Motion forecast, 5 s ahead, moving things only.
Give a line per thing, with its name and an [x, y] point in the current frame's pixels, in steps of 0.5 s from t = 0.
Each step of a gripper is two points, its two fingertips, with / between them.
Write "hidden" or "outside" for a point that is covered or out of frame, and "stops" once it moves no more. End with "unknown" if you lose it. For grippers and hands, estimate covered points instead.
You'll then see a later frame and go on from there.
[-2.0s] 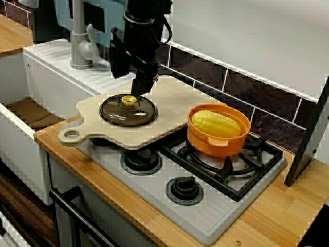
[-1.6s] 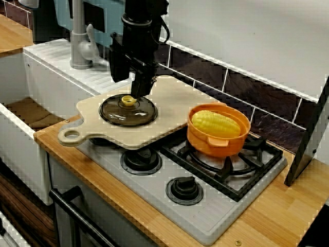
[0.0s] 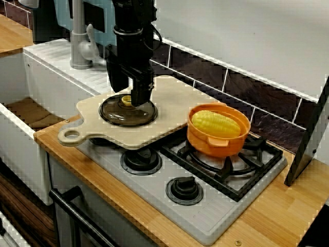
glass lid with yellow knob: [129, 110] [129, 110] [129, 110] [126, 108] [137, 102] [151, 96] [187, 100] [204, 108] [212, 112] [216, 115] [214, 117]
black robot gripper: [120, 90]/[138, 105] [122, 96]/[137, 107] [123, 100]/[135, 108] [122, 97]/[132, 105] [132, 91]/[143, 99] [145, 84]/[158, 92] [182, 87]/[195, 96] [200, 95]/[212, 105] [209, 100]/[221, 110] [211, 102]/[226, 114] [207, 99]/[230, 118]

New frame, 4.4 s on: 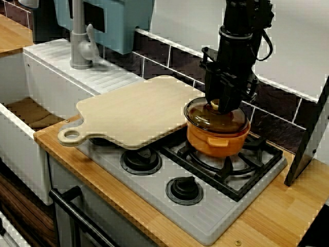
glass lid with yellow knob: [216, 115] [214, 116] [210, 117] [207, 113] [205, 109] [192, 89] [168, 68] [138, 71] [131, 95] [134, 101] [134, 101]
black robot gripper: [212, 103]/[225, 113] [208, 99]/[229, 117] [203, 99]/[225, 118] [202, 98]/[220, 112] [201, 96]/[214, 106] [188, 78]/[200, 85] [162, 58]/[174, 64] [132, 61]/[143, 68] [125, 84]/[138, 94] [124, 84]/[144, 99] [137, 76]/[157, 91]

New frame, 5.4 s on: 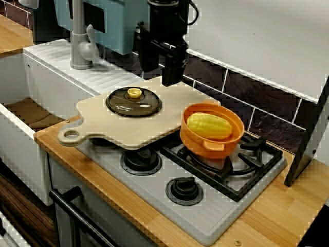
yellow corn cob: [209, 126] [209, 126] [209, 126] [209, 126] [209, 126] [208, 126] [205, 126] [203, 88] [194, 61] [189, 54] [187, 67]
black robot gripper: [149, 70]/[170, 85] [172, 80]/[193, 97] [189, 93]/[211, 112] [195, 108]/[218, 127] [196, 117]/[218, 136] [196, 124]/[215, 143] [194, 123]/[211, 143] [190, 88]/[210, 105] [181, 63]/[202, 76] [177, 57]/[196, 69] [176, 63]/[195, 75]

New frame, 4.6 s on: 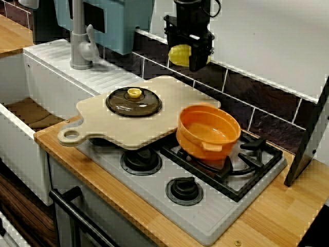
yellow corn cob: [189, 56] [186, 70] [184, 84] [182, 96] stops
black robot gripper: [177, 58]/[195, 70] [176, 64]/[195, 76] [175, 69]/[195, 82] [173, 72]/[194, 85] [168, 64]/[190, 75] [155, 66]/[175, 79] [136, 62]/[152, 78] [132, 60]/[138, 79] [132, 59]/[135, 77] [135, 66]/[137, 84] [135, 75]/[136, 94]

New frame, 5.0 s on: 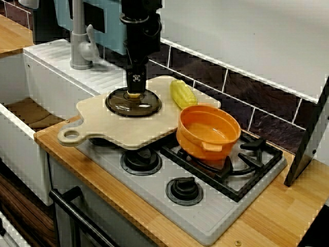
glass lid with yellow knob: [134, 101] [134, 101] [134, 101] [134, 101] [134, 101] [134, 101] [134, 101] [132, 102] [131, 87] [141, 81] [162, 88]
black robot gripper: [135, 75]/[136, 94] [136, 84]/[137, 102] [135, 78]/[136, 95] [136, 78]/[137, 96] [136, 79]/[137, 96] [135, 82]/[135, 100] [134, 87]/[134, 102] [132, 93]/[132, 101] [131, 78]/[131, 84] [141, 72]/[141, 78] [161, 78]/[163, 85]

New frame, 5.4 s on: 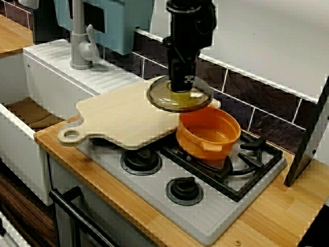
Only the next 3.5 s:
glass lid with yellow knob: [180, 94] [206, 100] [215, 104] [215, 109] [212, 115] [210, 120] [209, 123] [209, 123]
black robot gripper: [178, 84]/[181, 92] [203, 91]/[208, 98] [211, 93]/[217, 102] [212, 99]/[217, 108] [209, 104]/[214, 113] [207, 107]/[213, 118] [204, 101]/[214, 122] [200, 97]/[210, 120]

